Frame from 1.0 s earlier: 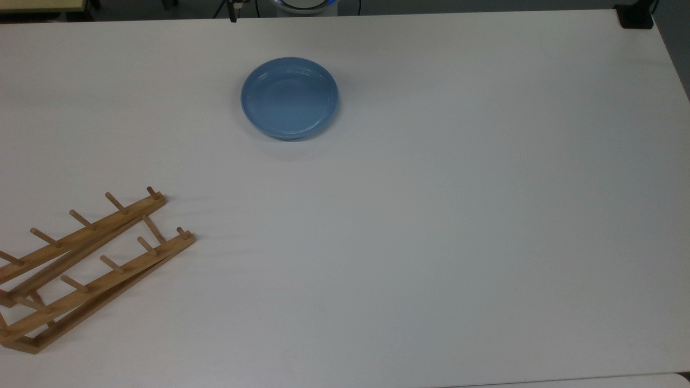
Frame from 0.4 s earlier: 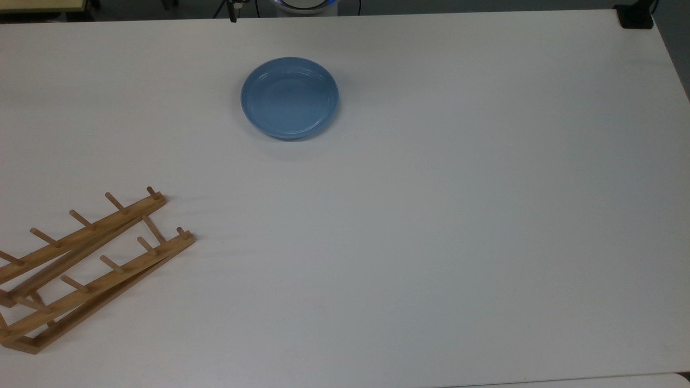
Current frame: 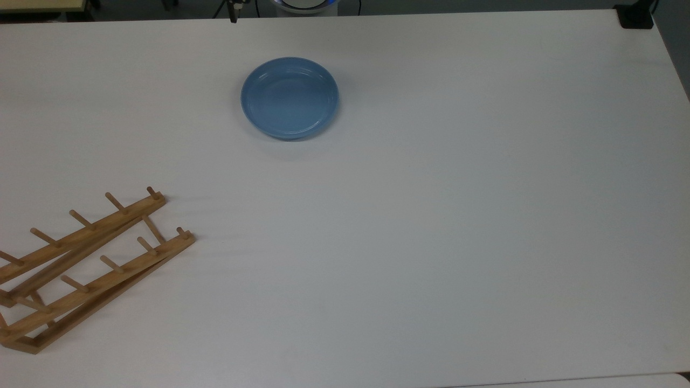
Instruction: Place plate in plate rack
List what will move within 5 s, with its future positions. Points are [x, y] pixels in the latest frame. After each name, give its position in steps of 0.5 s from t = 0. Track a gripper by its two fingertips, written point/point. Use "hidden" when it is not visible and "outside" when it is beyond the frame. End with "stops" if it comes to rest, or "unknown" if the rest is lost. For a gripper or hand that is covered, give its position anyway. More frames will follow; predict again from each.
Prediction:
blue plate: [289, 98] [289, 98] [289, 98] [289, 98] [290, 104] [270, 121] [199, 131] [104, 163] [53, 202] [23, 212] [24, 224]
gripper: [172, 8]/[232, 19] [185, 53]/[240, 60] [220, 96]/[265, 94] [241, 112]/[258, 110] [245, 118]/[252, 117] [229, 122]/[231, 122] [142, 111]/[145, 111] [33, 124]/[37, 125] outside outside outside

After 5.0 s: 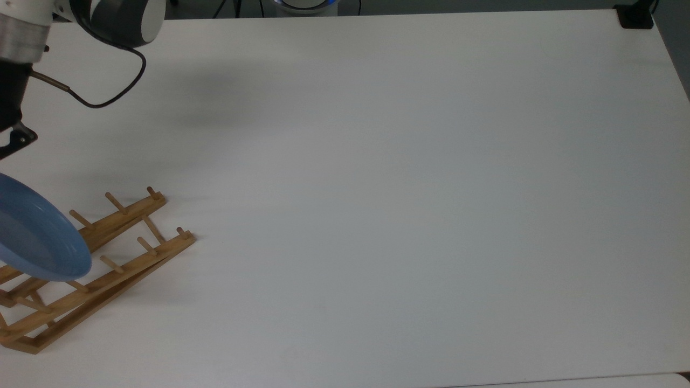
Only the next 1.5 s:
blue plate: [24, 224] [47, 228] [53, 232] [54, 234]
gripper: outside outside outside/[26, 198] outside/[63, 208]

